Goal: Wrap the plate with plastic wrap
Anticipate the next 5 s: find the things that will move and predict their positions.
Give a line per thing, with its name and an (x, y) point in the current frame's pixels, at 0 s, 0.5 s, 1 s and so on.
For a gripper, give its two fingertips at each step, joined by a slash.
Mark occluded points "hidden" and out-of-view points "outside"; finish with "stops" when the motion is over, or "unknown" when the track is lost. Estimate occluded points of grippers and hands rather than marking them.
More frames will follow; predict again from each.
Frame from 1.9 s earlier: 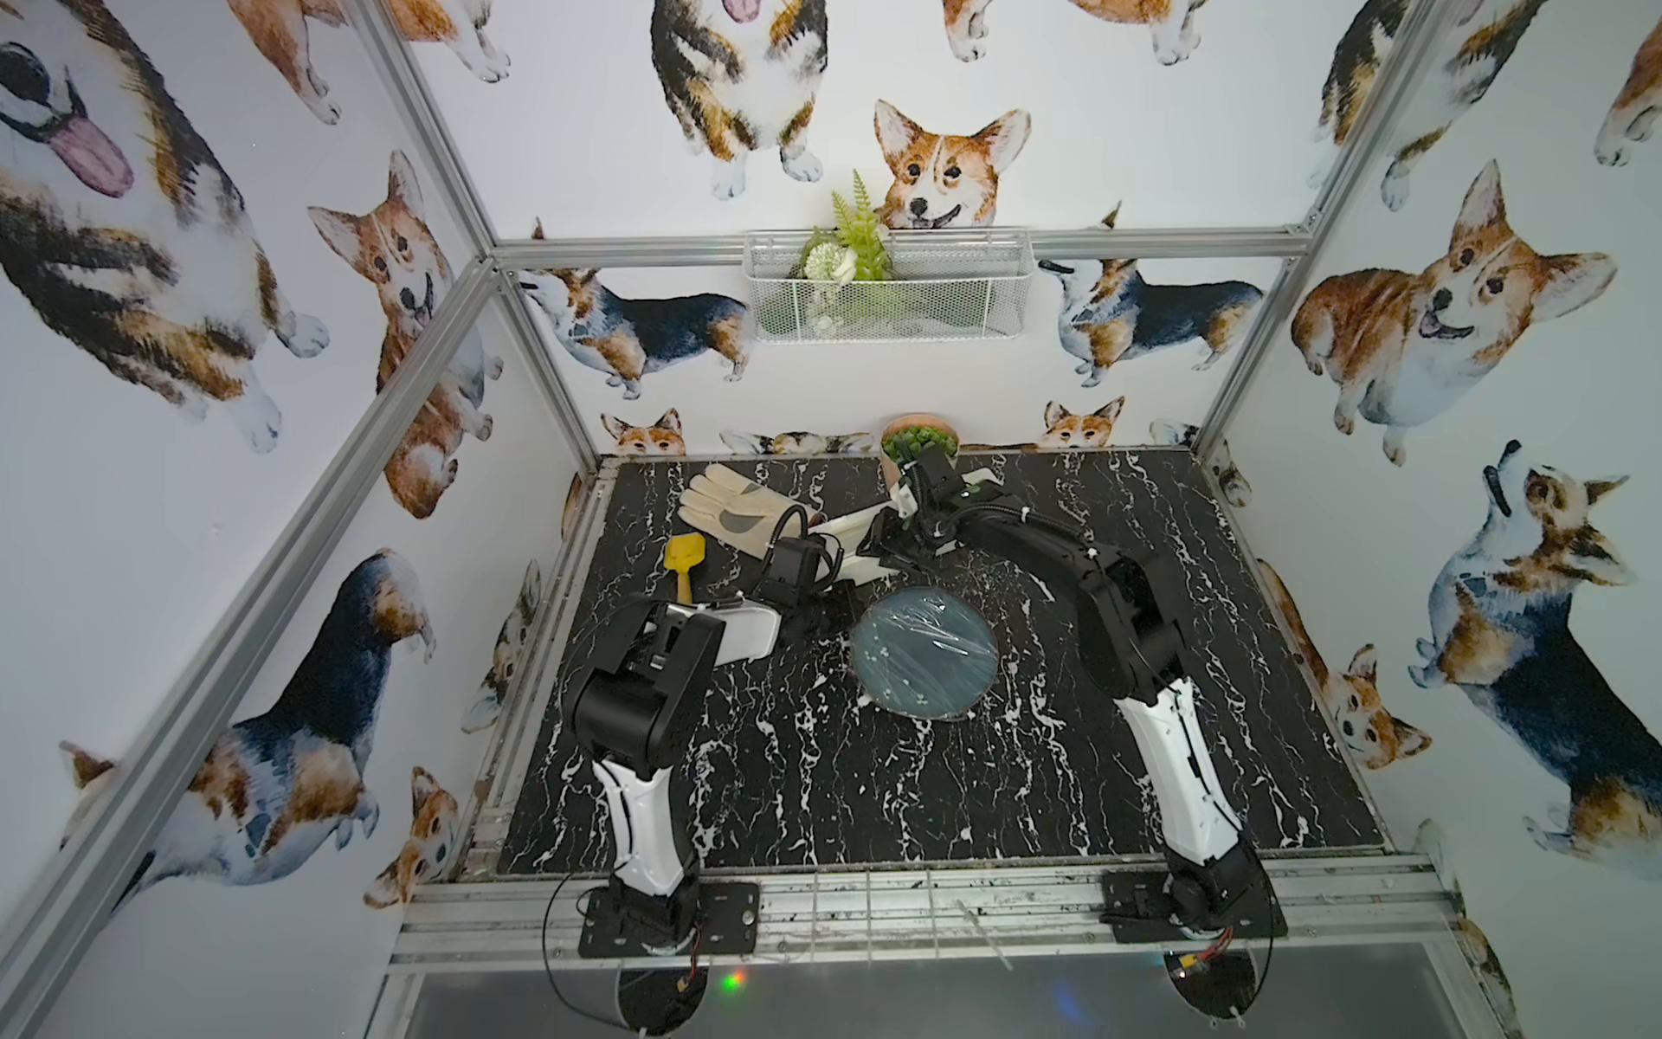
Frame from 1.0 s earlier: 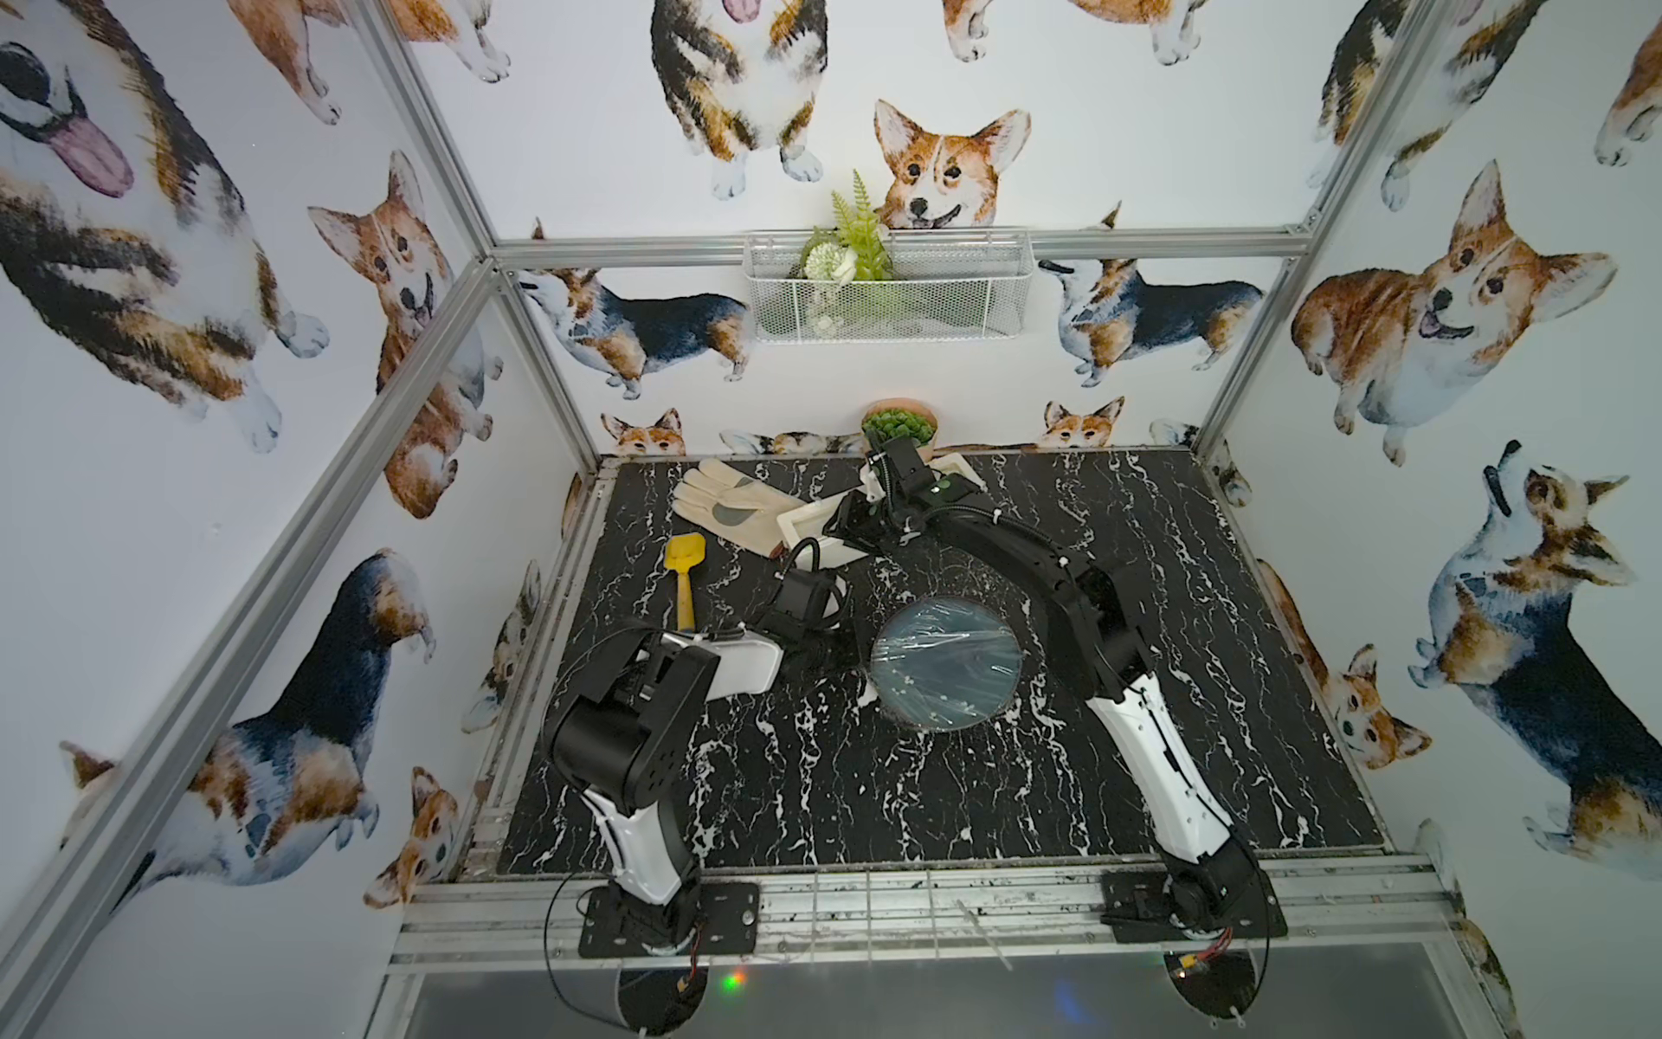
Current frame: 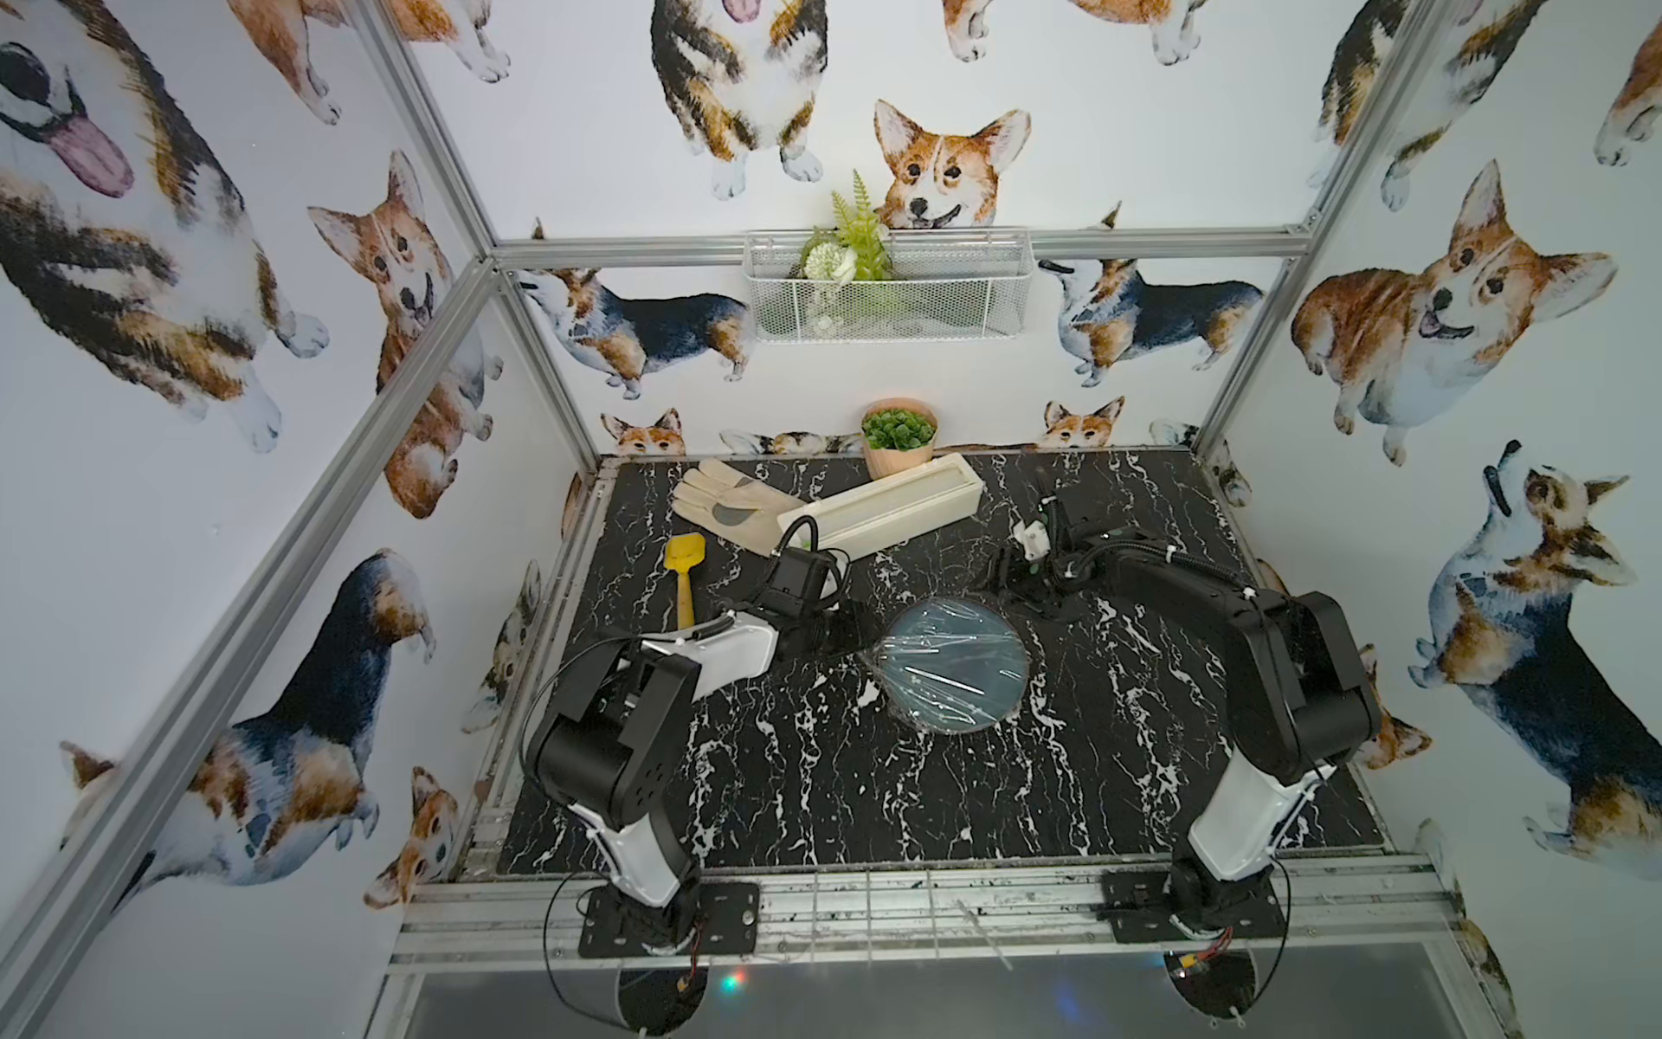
blue-grey plate: (953, 665) (953, 665) (935, 669) (917, 673) stops
left gripper: (880, 623)/(878, 636) (895, 616)/(890, 632) (909, 587)/(904, 603) (918, 555)/(913, 571) (871, 577)/(863, 590) (846, 603)/(836, 614) stops
right gripper: (982, 579)/(992, 595) (994, 606)/(1004, 622) (974, 646)/(984, 660) (959, 681)/(969, 693) (971, 624)/(985, 628) (959, 593)/(977, 591) (941, 606)/(960, 604) (930, 613)/(948, 610) (943, 599)/(957, 597) (977, 588)/(990, 586) (966, 598)/(981, 597)

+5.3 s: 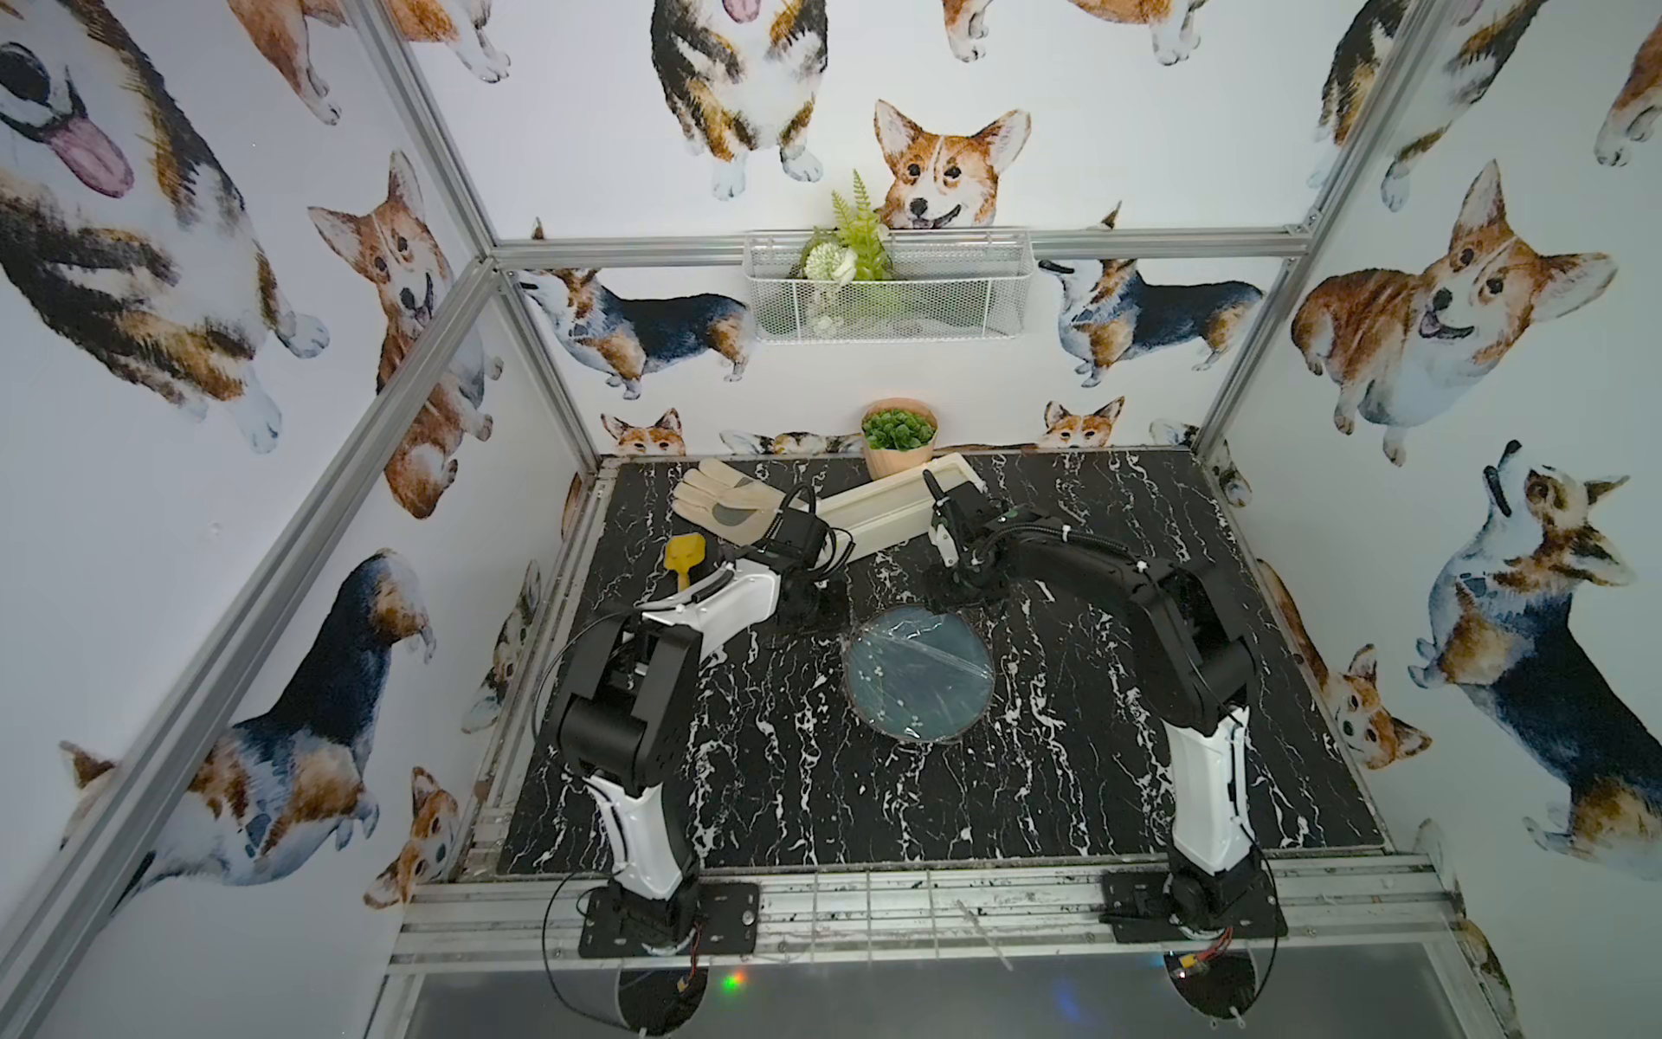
right gripper: (956, 605)/(971, 605) (952, 606)/(964, 606) (964, 595)/(974, 596) (973, 583)/(983, 586) (982, 580)/(992, 583) (989, 588)/(1000, 591) (976, 605)/(989, 610) (967, 601)/(977, 606) (975, 588)/(985, 593) stops

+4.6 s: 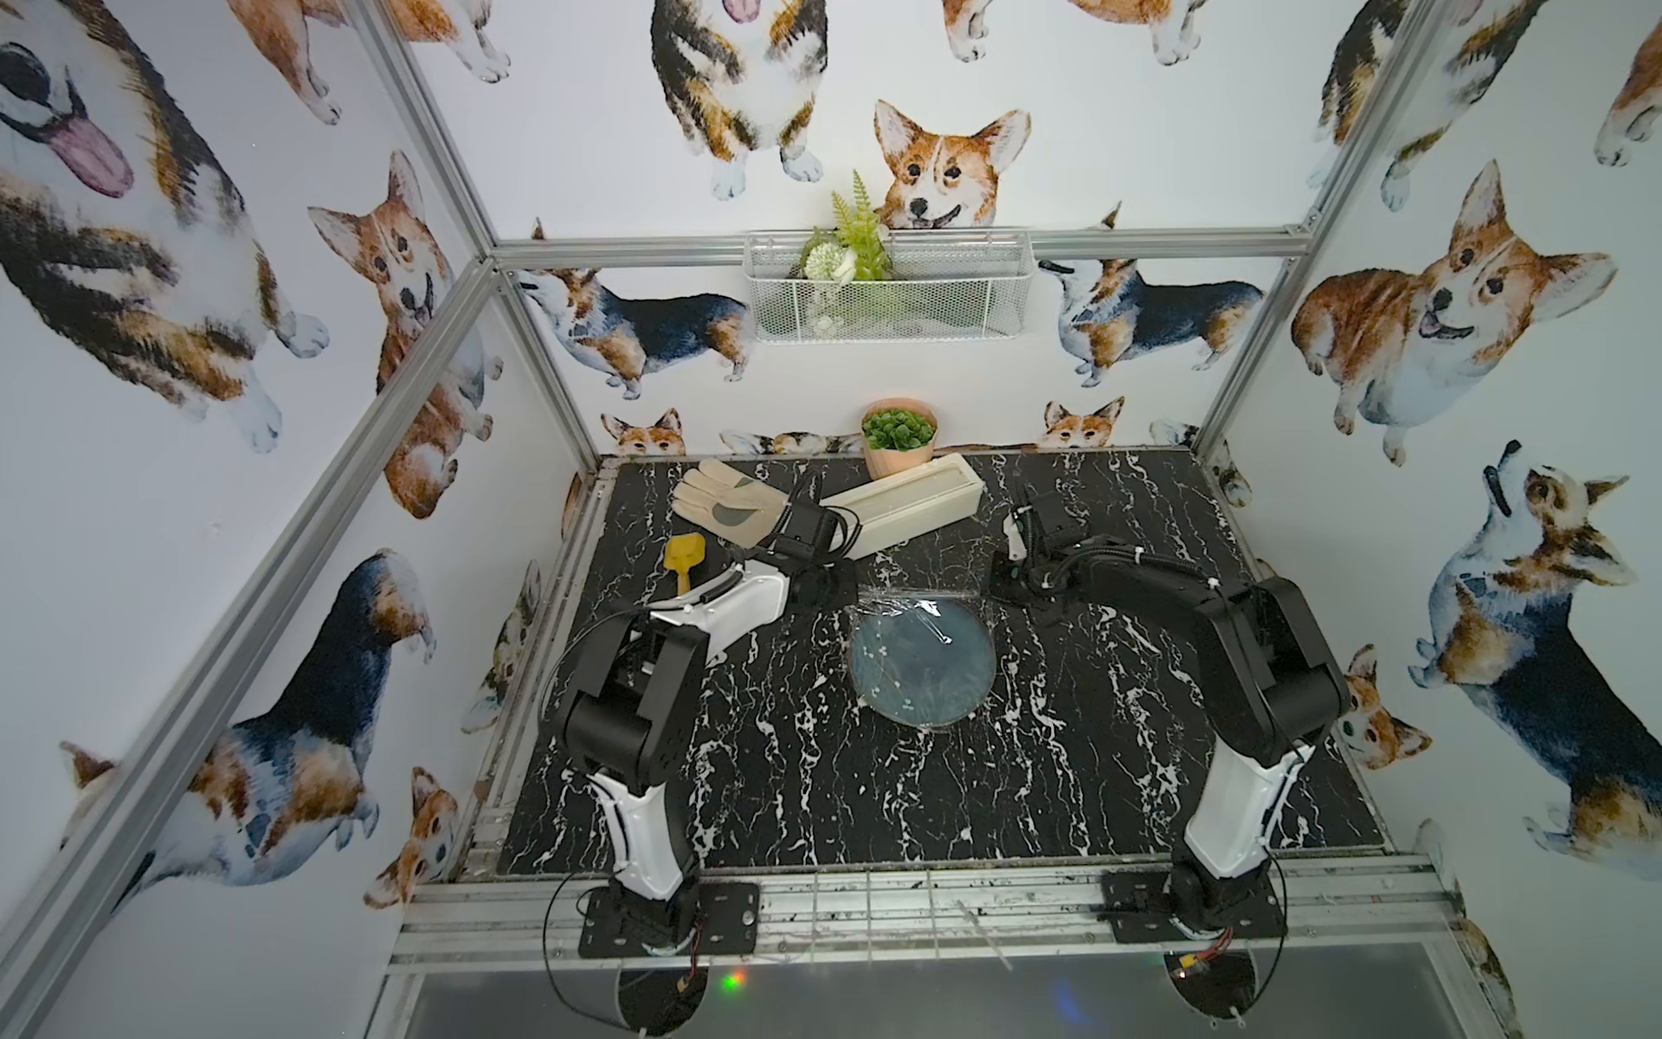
blue-grey plate: (922, 660) (920, 653) (919, 649) (919, 649) (919, 649) (914, 649) (910, 646) (918, 638) (923, 629) stops
clear plastic wrap sheet: (922, 655) (922, 650) (921, 647) (919, 647) (919, 647) (914, 647) (910, 643) (918, 635) (923, 627) stops
left gripper: (854, 595)/(847, 603) (861, 592)/(853, 599) (866, 591)/(857, 600) (862, 580)/(849, 590) (853, 584)/(835, 595) (857, 622)/(845, 636) (865, 628)/(857, 646) (878, 581)/(870, 599) (894, 540)/(886, 558) stops
right gripper: (984, 590)/(995, 595) (987, 591)/(998, 598) (989, 597)/(1000, 605) (997, 596)/(1008, 606) (987, 592)/(999, 604) (958, 615)/(967, 627) (957, 621)/(964, 633) (971, 611)/(977, 621) (976, 599)/(983, 610) stops

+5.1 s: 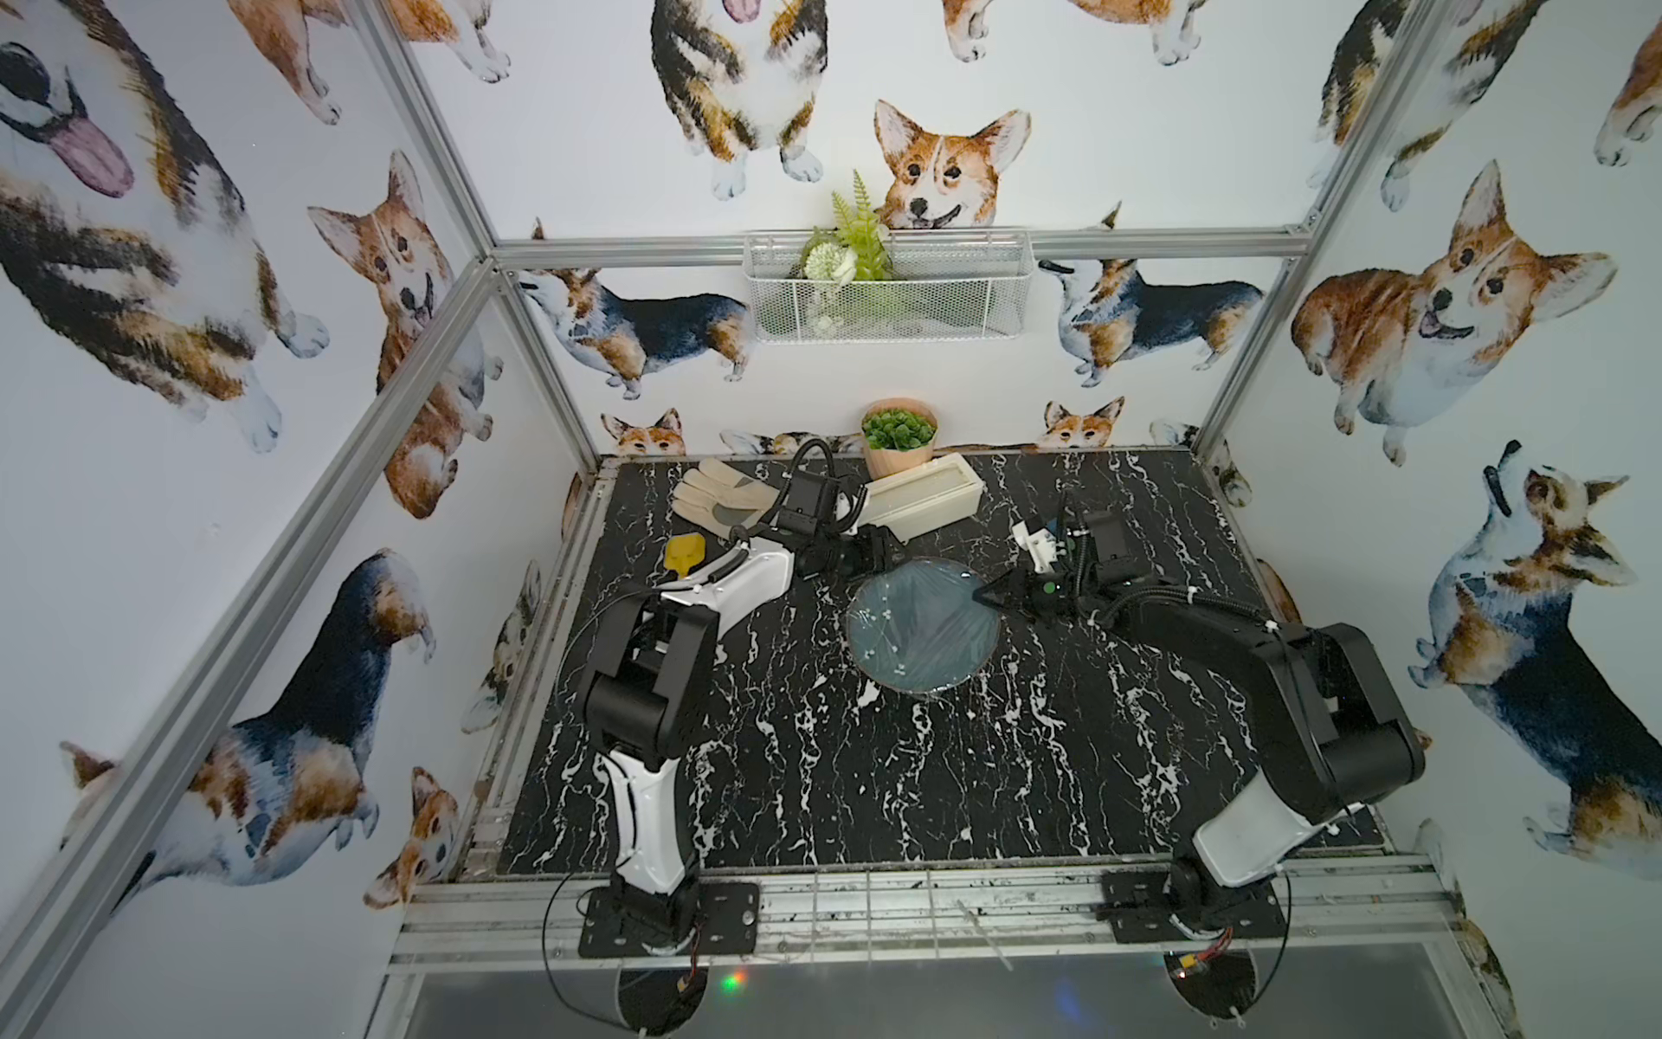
left gripper: (904, 548)/(896, 564) (899, 550)/(891, 565) (899, 549)/(890, 566) (904, 548)/(893, 564) (847, 551)/(852, 574) (836, 567)/(842, 590) (800, 583)/(810, 608) (753, 595)/(771, 618) (717, 599)/(745, 612) (686, 620)/(726, 624) (675, 608)/(717, 610)
right gripper: (974, 592)/(982, 603) (972, 589)/(980, 599) (968, 586)/(976, 596) (971, 571)/(979, 582) (984, 608)/(992, 621) (980, 608)/(990, 623) (1052, 604)/(1067, 609) (1124, 614)/(1144, 607) (1116, 636)/(1138, 626) stops

